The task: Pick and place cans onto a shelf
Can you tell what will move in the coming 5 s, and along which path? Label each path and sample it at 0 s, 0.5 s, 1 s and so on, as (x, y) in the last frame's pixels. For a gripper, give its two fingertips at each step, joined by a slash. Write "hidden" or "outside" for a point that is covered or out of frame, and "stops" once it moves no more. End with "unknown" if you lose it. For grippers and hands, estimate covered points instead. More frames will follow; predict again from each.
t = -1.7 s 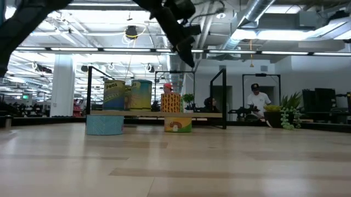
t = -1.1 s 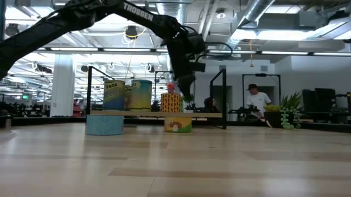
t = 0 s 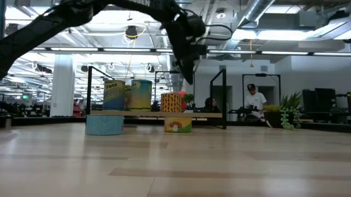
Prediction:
yellow and green mushroom can: (178, 124) (178, 124) (178, 124) (178, 124) (178, 124) (178, 124) (179, 124) (184, 125) (199, 92) (194, 79) (192, 91)
robot's left gripper: (192, 84)/(192, 84) (172, 63)/(172, 63) (162, 69)/(163, 67) (167, 90)/(172, 87) (164, 103)/(170, 101) (163, 109)/(170, 108) (164, 116)/(170, 116) (174, 123)/(176, 122) (199, 83)/(199, 83) (187, 74)/(187, 74) (194, 87)/(194, 87)
robot's right gripper: outside outside (320, 11)/(319, 16) (324, 29)/(324, 33) stops

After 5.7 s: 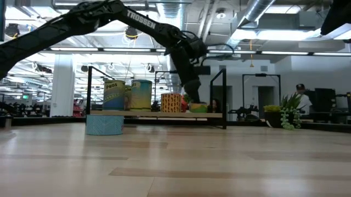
short light blue can: (105, 125) (105, 125) (105, 125) (105, 125) (105, 125) (106, 125) (108, 125) (111, 125) (130, 111) (173, 76) (193, 78)
robot's left gripper: (200, 102)/(200, 102) (199, 103)/(199, 103) (199, 103)/(199, 103) (197, 101)/(198, 103) (185, 66)/(188, 65) (134, 66)/(132, 65) (101, 107)/(100, 107) (96, 122)/(93, 123) (105, 125)/(105, 126) (172, 76)/(173, 76) (197, 69)/(197, 69)

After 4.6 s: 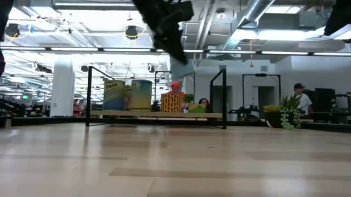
short light blue can: (182, 68) (195, 81) (202, 91) (200, 100) (198, 105) stops
robot's left gripper: (184, 65)/(184, 65) (201, 71)/(201, 71) (207, 91)/(207, 91) (201, 101)/(201, 101) (201, 101)/(202, 102) (201, 95)/(202, 96) (177, 56)/(179, 55) (165, 19)/(166, 16) (107, 26)/(104, 20) (90, 17)/(82, 7) (100, 35)/(95, 27)
robot's right gripper: (329, 31)/(328, 35) (329, 31)/(328, 35) (329, 31)/(328, 35) (329, 31)/(328, 35) (329, 31)/(328, 35) (333, 30)/(332, 35) (342, 29)/(342, 34) outside/(315, 7) outside outside outside/(299, 2)

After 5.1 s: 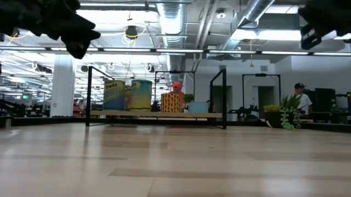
robot's left gripper: (100, 33)/(95, 26) (93, 37)/(89, 29) (82, 31)/(75, 24) (83, 37)/(77, 30) (82, 36)/(76, 28) (80, 38)/(73, 30) stops
robot's right gripper: (308, 2)/(299, 9) (303, 20)/(296, 26) (300, 28)/(293, 33) (298, 28)/(292, 34) (299, 29)/(292, 35) (289, 41)/(283, 45) (287, 43)/(281, 47) stops

